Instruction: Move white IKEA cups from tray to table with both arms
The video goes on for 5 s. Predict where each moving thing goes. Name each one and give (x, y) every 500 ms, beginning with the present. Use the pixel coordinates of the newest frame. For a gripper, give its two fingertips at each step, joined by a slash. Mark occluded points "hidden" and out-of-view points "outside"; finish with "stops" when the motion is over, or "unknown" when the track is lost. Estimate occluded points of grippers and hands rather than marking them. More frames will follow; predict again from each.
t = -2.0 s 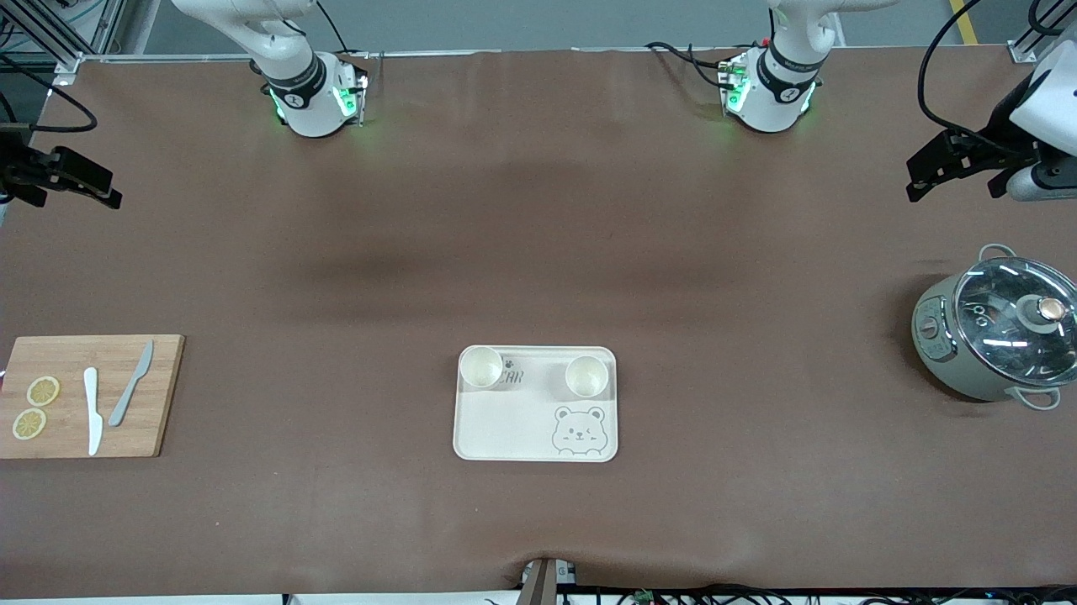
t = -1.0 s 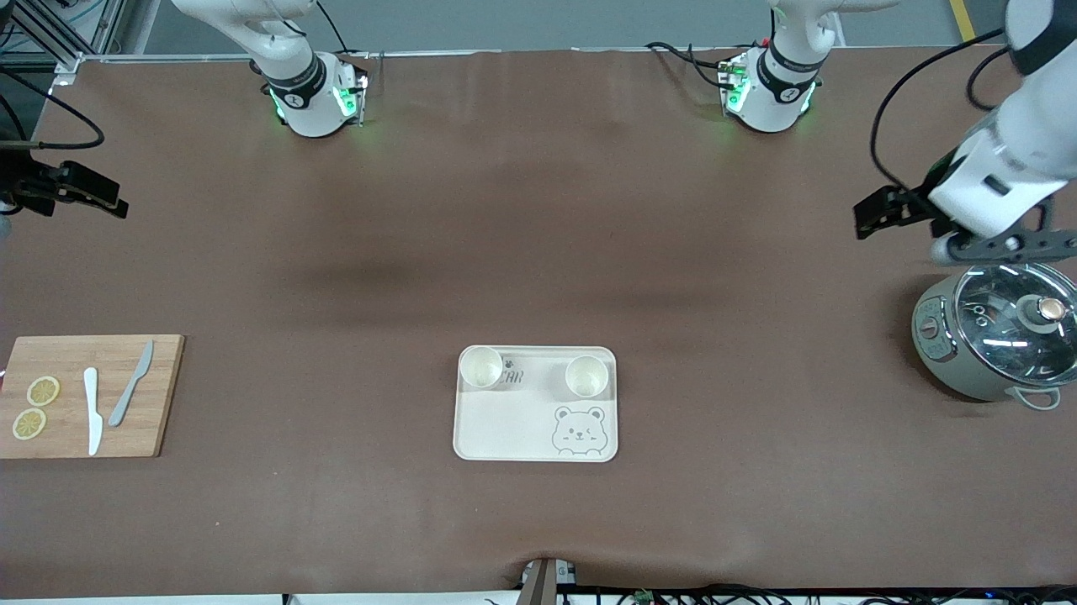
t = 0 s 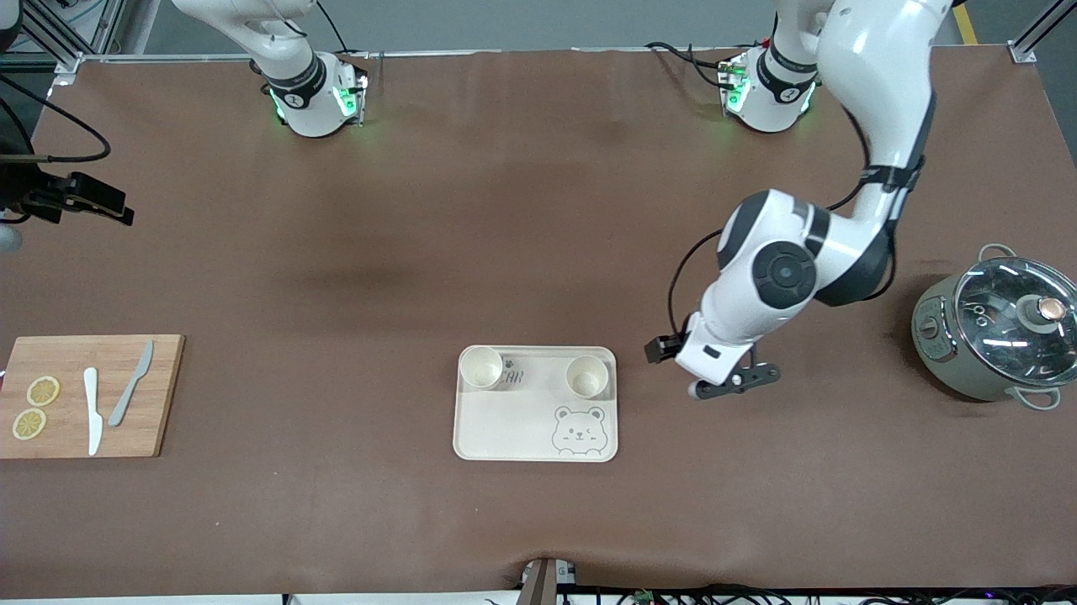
white cup: (586, 375) (586, 375) (586, 375) (586, 375) (586, 380) (606, 397) (701, 389) (738, 372) (768, 354) (798, 335) (801, 330)
robot's left gripper: (658, 357)/(706, 346) (607, 378)/(649, 370) (588, 382)/(623, 375) (593, 380)/(610, 377) (598, 382)/(600, 382) (615, 397)/(617, 397) (716, 390)/(718, 390) (818, 368)/(820, 367) (833, 356)/(835, 356) (818, 335)/(820, 335) (811, 325)/(813, 324)
robot's right gripper: (64, 218)/(130, 219) (95, 241)/(157, 242) (141, 264)/(197, 267) (211, 282)/(263, 292) (272, 300)/(321, 314) (321, 315)/(368, 329) (383, 334)/(427, 349) (424, 341)/(469, 353) (444, 350)/(477, 358) (461, 355)/(478, 359) (470, 361)/(472, 361)

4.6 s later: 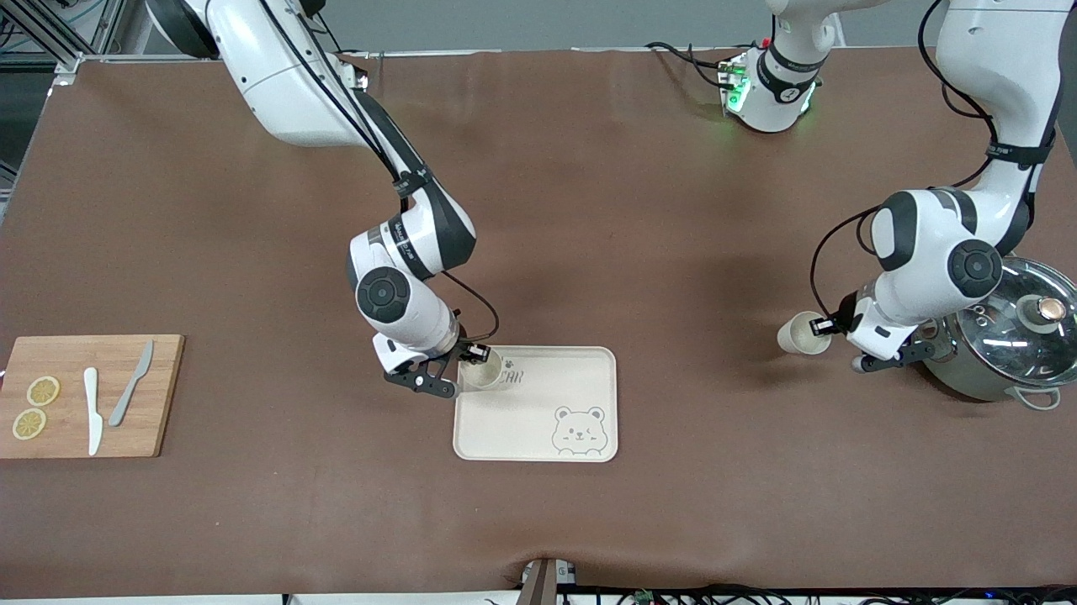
white cup: (481, 366) (460, 367) (439, 368) (401, 358) (337, 333) (293, 310) (264, 289) (255, 273) (261, 267) stops
robot's left gripper: (818, 332)/(819, 332) (811, 325)/(813, 324) (812, 335)/(839, 329) (859, 325)/(912, 316) (888, 296)/(950, 289) (884, 260)/(949, 255) (884, 232)/(953, 230) (886, 232)/(955, 229) (890, 233)/(960, 230) (893, 237)/(964, 235) (897, 242)/(967, 238)
robot's right gripper: (463, 356)/(476, 359) (471, 362)/(472, 362) (458, 363)/(459, 363) (377, 360)/(379, 361) (317, 330)/(318, 330) (267, 310)/(268, 310) (245, 287)/(246, 287) (238, 273)/(239, 273) (242, 268)/(245, 268) (221, 266)/(252, 265) (170, 278)/(214, 276)

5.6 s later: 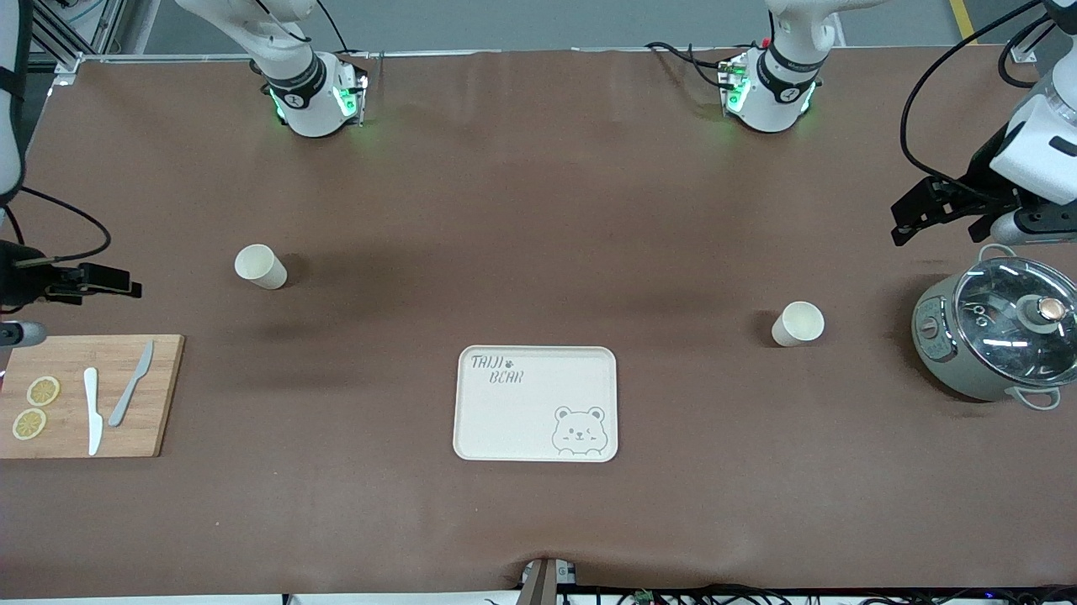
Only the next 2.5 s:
robot's left gripper: (898, 240)/(968, 237) (896, 233)/(966, 230) (904, 230)/(974, 225) (907, 229)/(978, 224) stops
robot's right gripper: (82, 299)/(137, 292) (94, 260)/(154, 264) (64, 217)/(128, 223) (50, 202)/(115, 204) stops

